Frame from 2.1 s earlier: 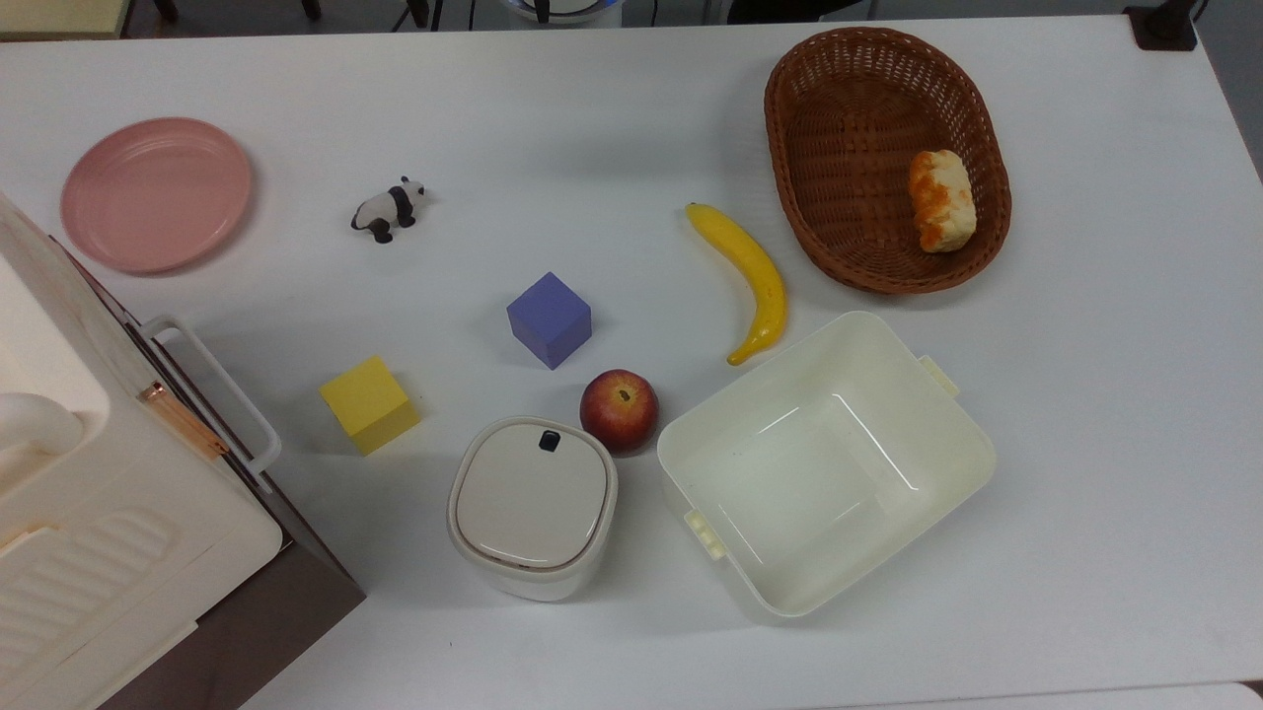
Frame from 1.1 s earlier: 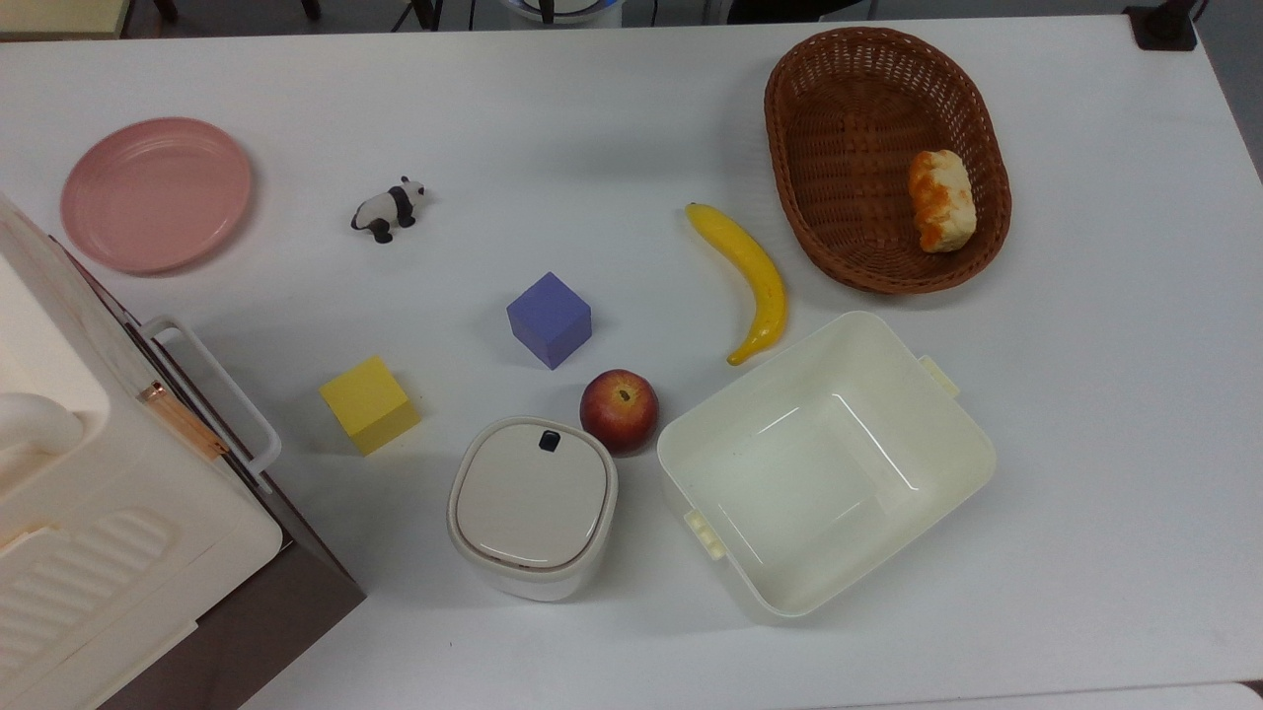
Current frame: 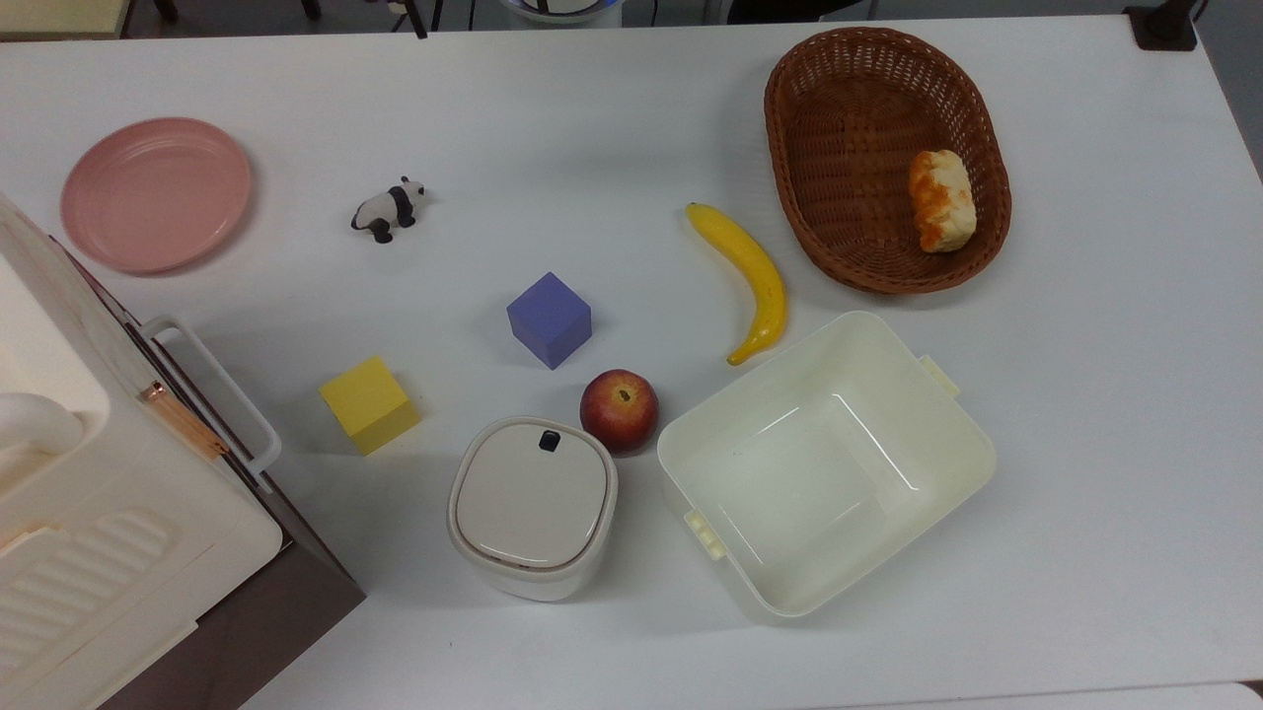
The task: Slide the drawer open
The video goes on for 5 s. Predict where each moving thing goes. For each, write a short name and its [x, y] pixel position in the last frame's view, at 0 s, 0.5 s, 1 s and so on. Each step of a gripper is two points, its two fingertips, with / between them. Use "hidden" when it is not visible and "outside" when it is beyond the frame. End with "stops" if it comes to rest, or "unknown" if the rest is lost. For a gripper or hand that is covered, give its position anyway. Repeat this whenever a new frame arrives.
gripper: [424, 34]/[533, 10] [347, 92]/[458, 61] [305, 182]/[416, 158] [260, 232]/[373, 213] [228, 278]/[342, 262] [213, 319]/[327, 305] [199, 339]/[312, 325] [203, 353]/[314, 336] [203, 362]/[314, 342] [200, 369]/[308, 341] [197, 379]/[305, 351]

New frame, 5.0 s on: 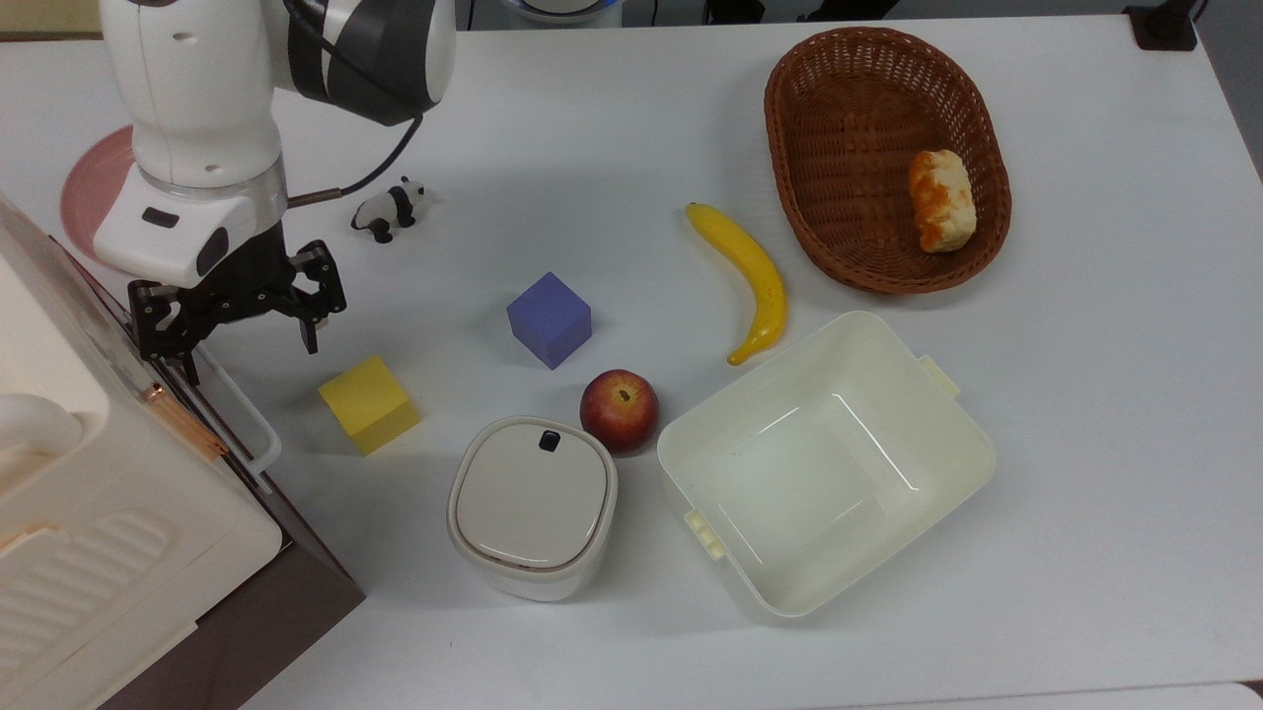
gripper: [197, 379]/[305, 351] [198, 380]/[306, 352] [203, 383]/[309, 355] [207, 388]/[305, 362] [213, 391]/[298, 368] [216, 391]/[293, 371] [214, 390]/[288, 371] [216, 390]/[280, 373] [210, 387]/[272, 372] [217, 384]/[252, 376] [218, 384]/[249, 377]

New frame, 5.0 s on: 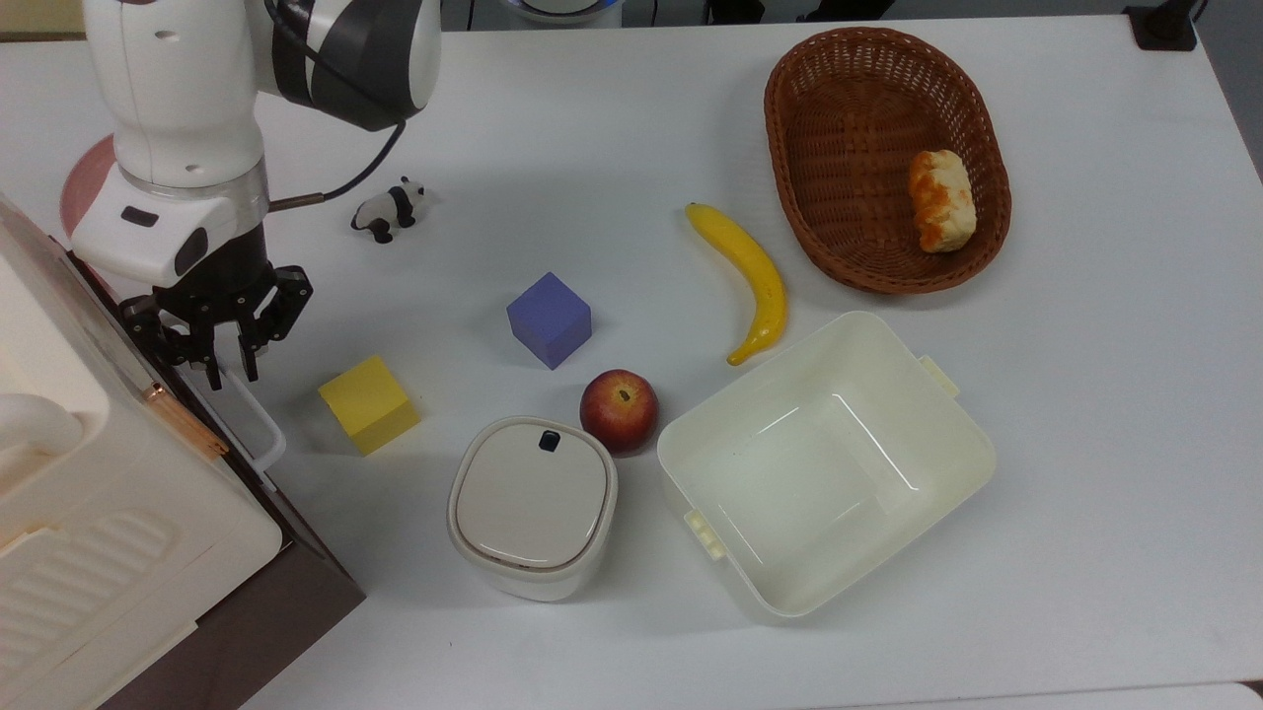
wooden drawer with white handle: [111, 460] [113, 458] [113, 458] [114, 457] [123, 453] [141, 442] [162, 431] [176, 422] [190, 412] [214, 396] [241, 380]
gripper: [218, 384]/[249, 377] [223, 383]/[243, 378] [224, 383]/[242, 378] [224, 383]/[243, 378] [233, 377]/[252, 372] [250, 366]/[268, 361] [272, 355]/[289, 350] [287, 349]/[303, 344] [300, 341]/[315, 336] [324, 325]/[338, 319] [357, 309]/[369, 304]

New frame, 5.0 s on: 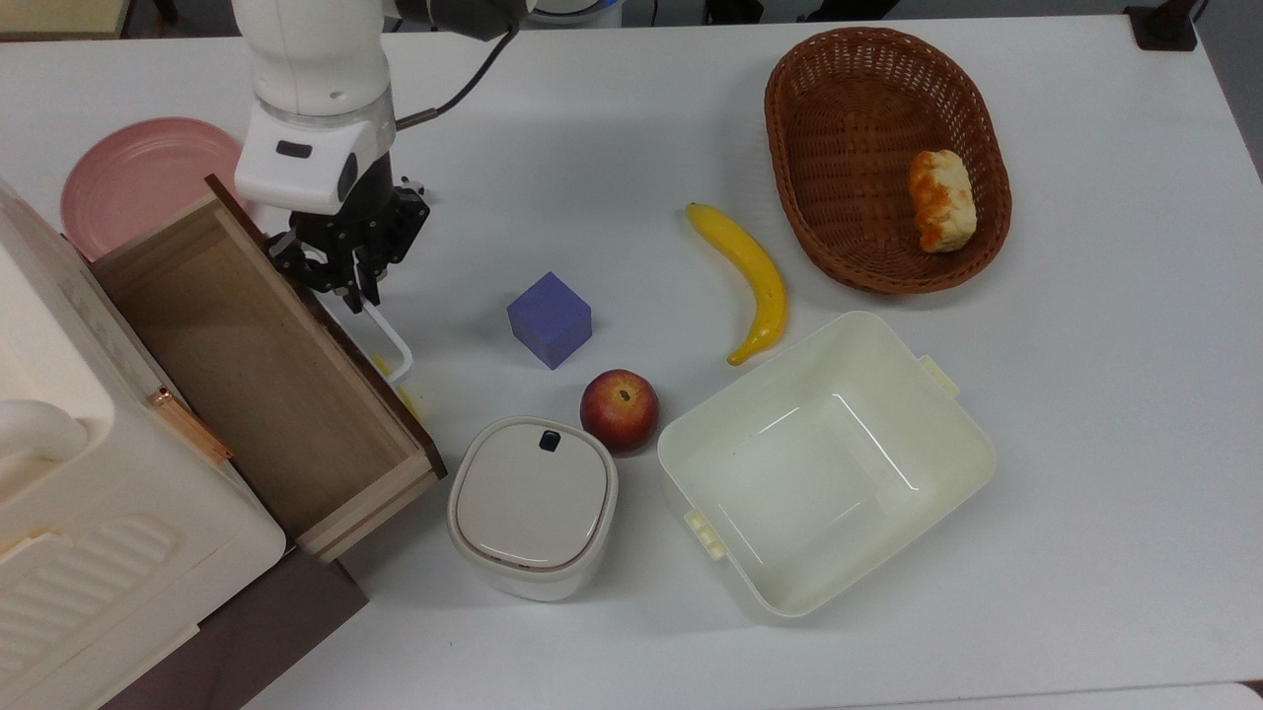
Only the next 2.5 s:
gripper: [354, 310]/[366, 305] [362, 305]/[374, 300] [353, 305]/[392, 290] [399, 215]/[470, 195] [433, 80]/[539, 76] [422, 63]/[527, 74]

